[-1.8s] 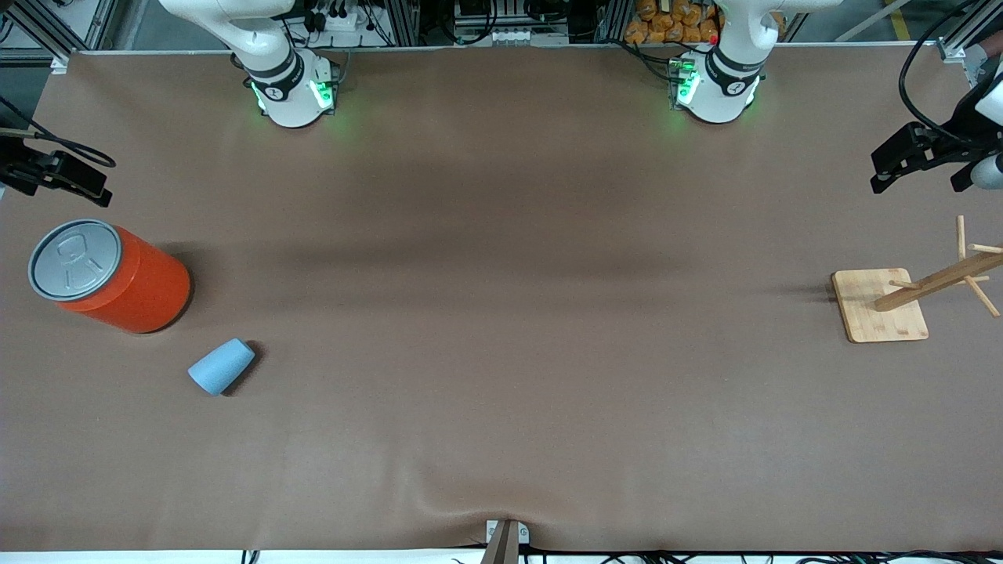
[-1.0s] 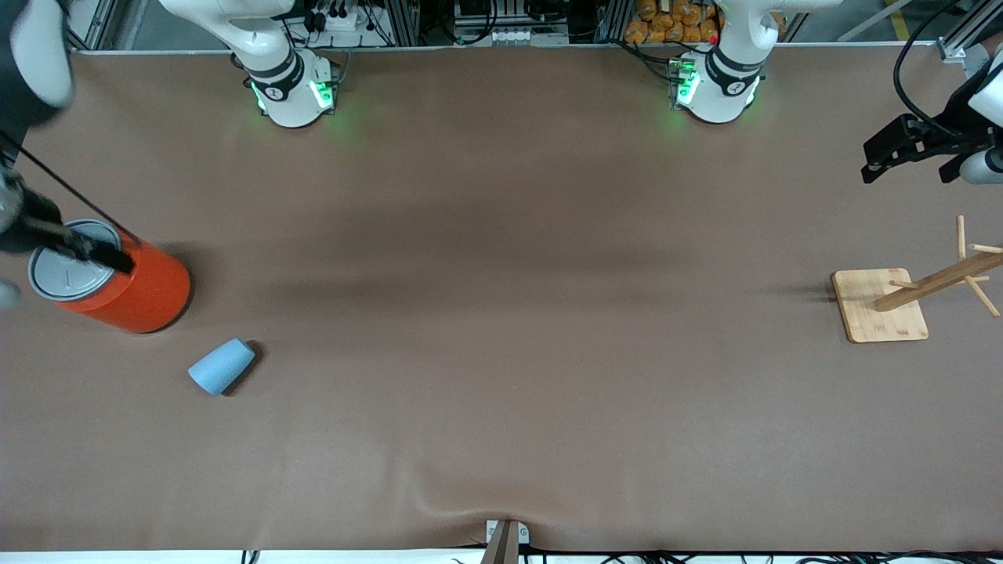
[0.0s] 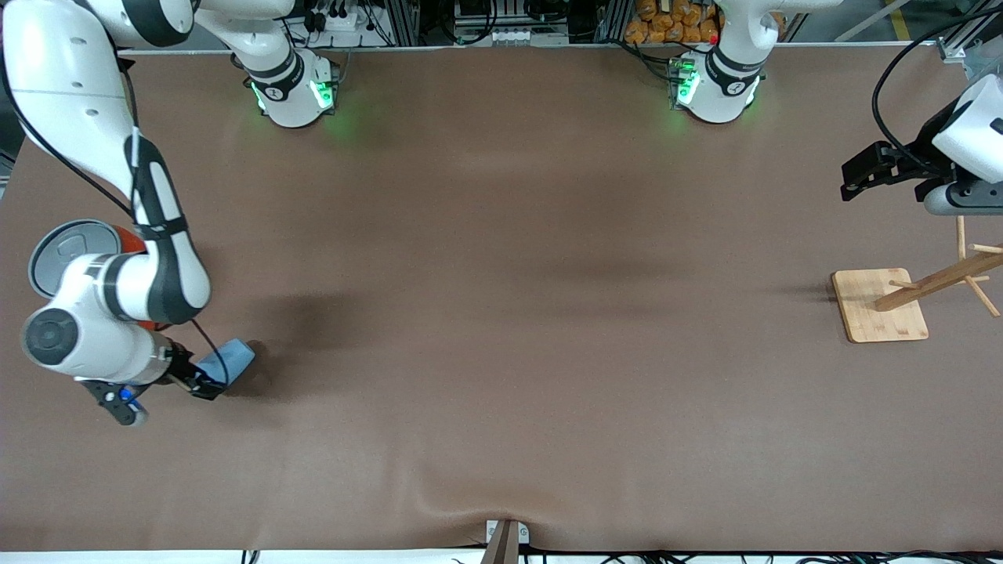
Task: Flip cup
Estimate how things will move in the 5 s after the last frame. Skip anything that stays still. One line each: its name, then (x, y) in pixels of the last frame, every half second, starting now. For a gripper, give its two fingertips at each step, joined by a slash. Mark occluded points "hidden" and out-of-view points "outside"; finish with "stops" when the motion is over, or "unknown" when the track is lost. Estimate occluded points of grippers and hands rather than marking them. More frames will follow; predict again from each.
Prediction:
light blue cup: (221, 367) (224, 365) (242, 364) (417, 319) (497, 291) (504, 293) (502, 303) (499, 319) (495, 330) (492, 338) (490, 342)
robot's left gripper: (845, 196)/(913, 196) (843, 200)/(911, 200) (844, 200)/(911, 200) (850, 203)/(918, 202) (866, 204)/(933, 202) (816, 226)/(871, 227) (693, 289)/(728, 288) (582, 325)/(601, 325) (539, 331)/(551, 337) (519, 332)/(532, 341) (503, 334)/(517, 343)
robot's right gripper: (189, 357)/(218, 386) (215, 345)/(243, 367) (225, 349)/(257, 351) (407, 328)/(423, 298) (494, 292)/(492, 263) (496, 298)/(495, 259) (383, 290)/(419, 252) (132, 281)/(194, 265) (48, 182)/(109, 186) stops

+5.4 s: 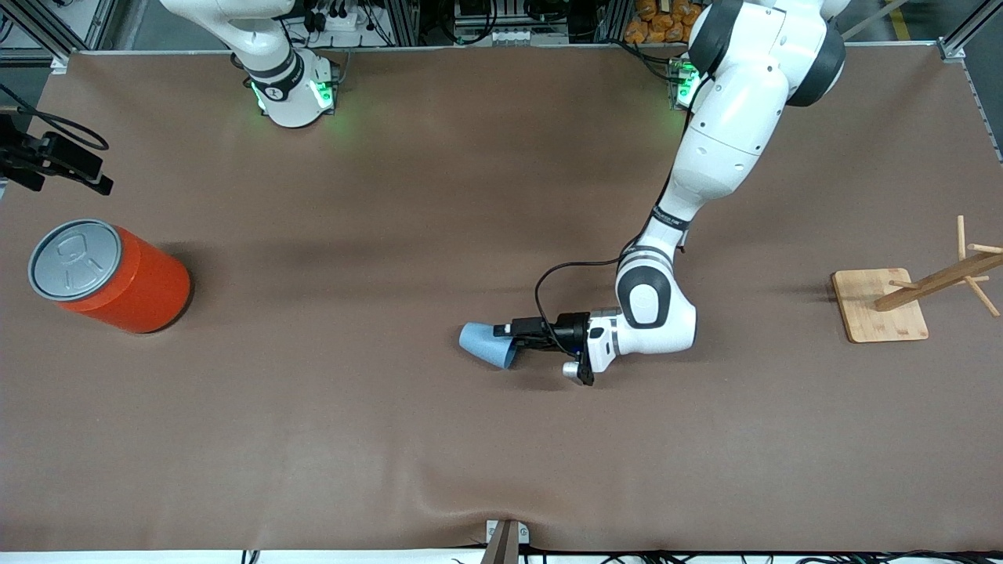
light blue cup: (489, 345) (487, 345) (505, 356) (523, 366) (613, 340) (711, 328) (744, 320) (755, 316) stops
robot's left gripper: (494, 332)/(506, 340) (489, 331)/(493, 334) (497, 348)/(498, 348) (523, 357)/(525, 358) (604, 332)/(606, 332) (703, 317)/(706, 317) (734, 307)/(737, 307) (738, 314)/(764, 316) (779, 297)/(834, 302) (840, 231)/(903, 232) (850, 181)/(916, 182)

